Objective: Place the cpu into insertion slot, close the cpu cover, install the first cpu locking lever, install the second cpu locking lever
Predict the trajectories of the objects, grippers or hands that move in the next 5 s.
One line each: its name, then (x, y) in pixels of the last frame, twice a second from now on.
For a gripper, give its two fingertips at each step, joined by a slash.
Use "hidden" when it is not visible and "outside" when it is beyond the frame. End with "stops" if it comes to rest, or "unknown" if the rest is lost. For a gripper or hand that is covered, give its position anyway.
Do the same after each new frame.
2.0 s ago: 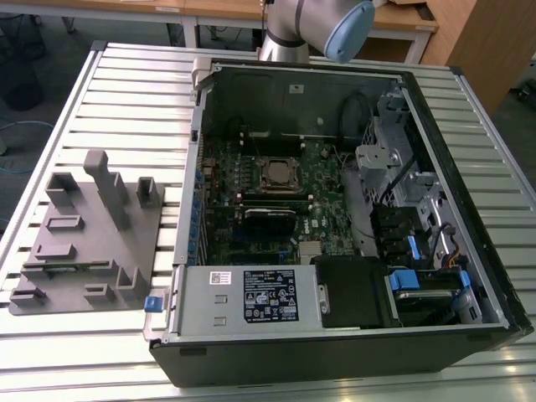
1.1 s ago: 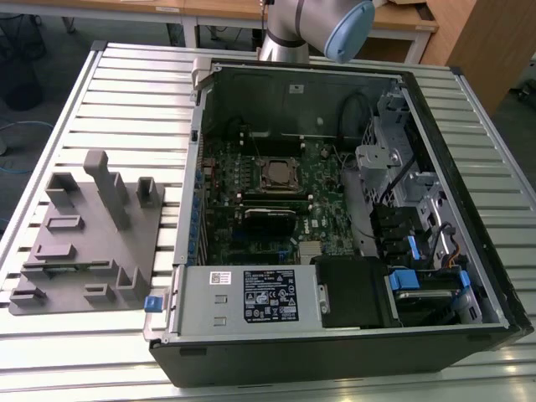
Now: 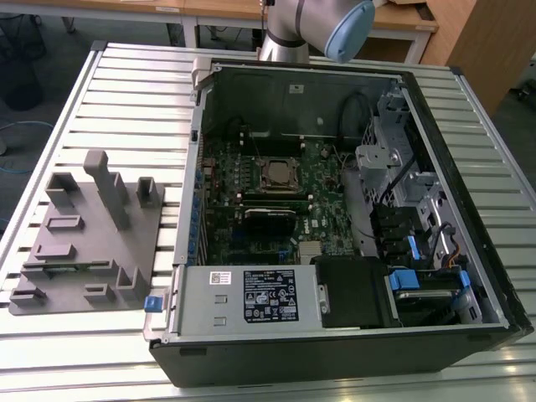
black robot gripper: (268, 5)/(273, 5) (268, 6)/(273, 6) (268, 6)/(273, 6) (268, 7)/(273, 7) (268, 7)/(273, 7) (269, 8)/(274, 8) (269, 8)/(274, 8) (269, 11)/(274, 11) (269, 16)/(274, 16) (269, 21)/(274, 21) (269, 25)/(274, 25)

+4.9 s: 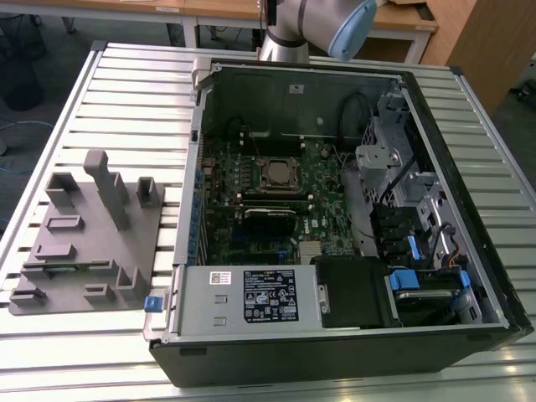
black robot gripper: (269, 24)/(274, 24) (269, 30)/(274, 30) (268, 35)/(273, 35) (268, 40)/(273, 40) (267, 45)/(272, 45) (265, 48)/(270, 48) (263, 51)/(268, 51) (261, 54)/(266, 54) (261, 63)/(266, 63) (260, 68)/(265, 68) (260, 73)/(264, 73)

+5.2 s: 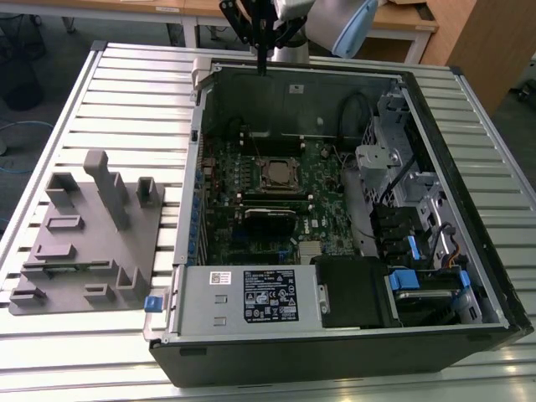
black robot gripper: (260, 75)/(264, 75) (260, 75)/(264, 75) (259, 76)/(263, 76) (258, 78)/(262, 78) (257, 82)/(261, 82) (255, 86)/(260, 86) (254, 90)/(259, 90) (252, 95)/(257, 95) (251, 100)/(256, 100) (250, 106)/(255, 106) (250, 110)/(254, 110)

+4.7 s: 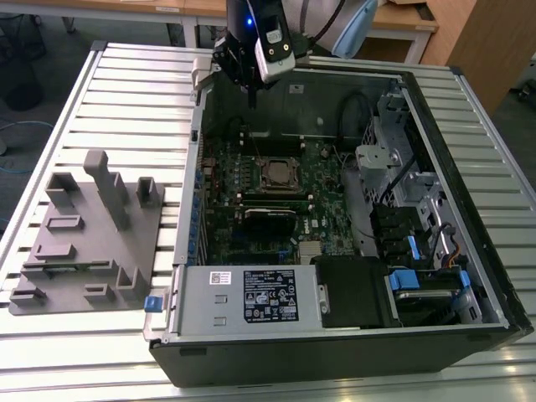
black robot gripper: (250, 108)/(255, 108) (250, 112)/(254, 112) (249, 115)/(253, 115) (247, 119)/(251, 119) (246, 121)/(250, 121) (244, 124)/(249, 124) (243, 126)/(247, 126) (242, 129)/(246, 129) (241, 131)/(245, 131) stops

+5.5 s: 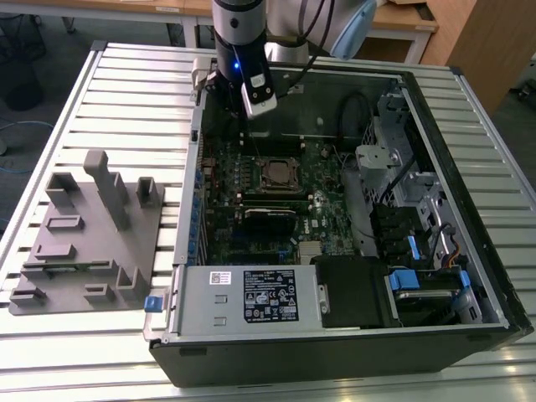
metal cpu locking lever: (255, 147) (255, 147) (255, 147) (255, 147) (255, 147) (256, 146) (258, 146) (261, 145) (268, 147) (275, 148) (275, 148)
black robot gripper: (241, 135)/(245, 135) (241, 136)/(245, 136) (241, 137)/(245, 137) (241, 137)/(245, 137) (243, 137)/(247, 137) (245, 137)/(250, 137) (249, 136)/(253, 136) (254, 135)/(258, 135) (257, 134)/(261, 134) (260, 134)/(264, 134) (263, 134)/(267, 134)

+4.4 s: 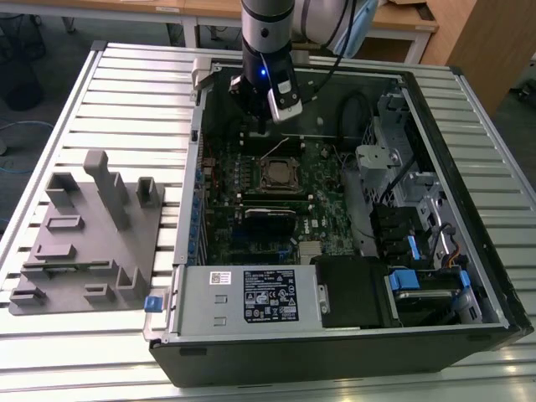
black robot gripper: (260, 134)/(264, 134) (262, 134)/(266, 134) (265, 135)/(269, 135) (267, 135)/(271, 135) (267, 136)/(271, 136) (267, 137)/(271, 137) (268, 139)/(272, 139) (269, 139)/(274, 139) (272, 139)/(276, 139) (274, 138)/(279, 138) (276, 137)/(281, 137)

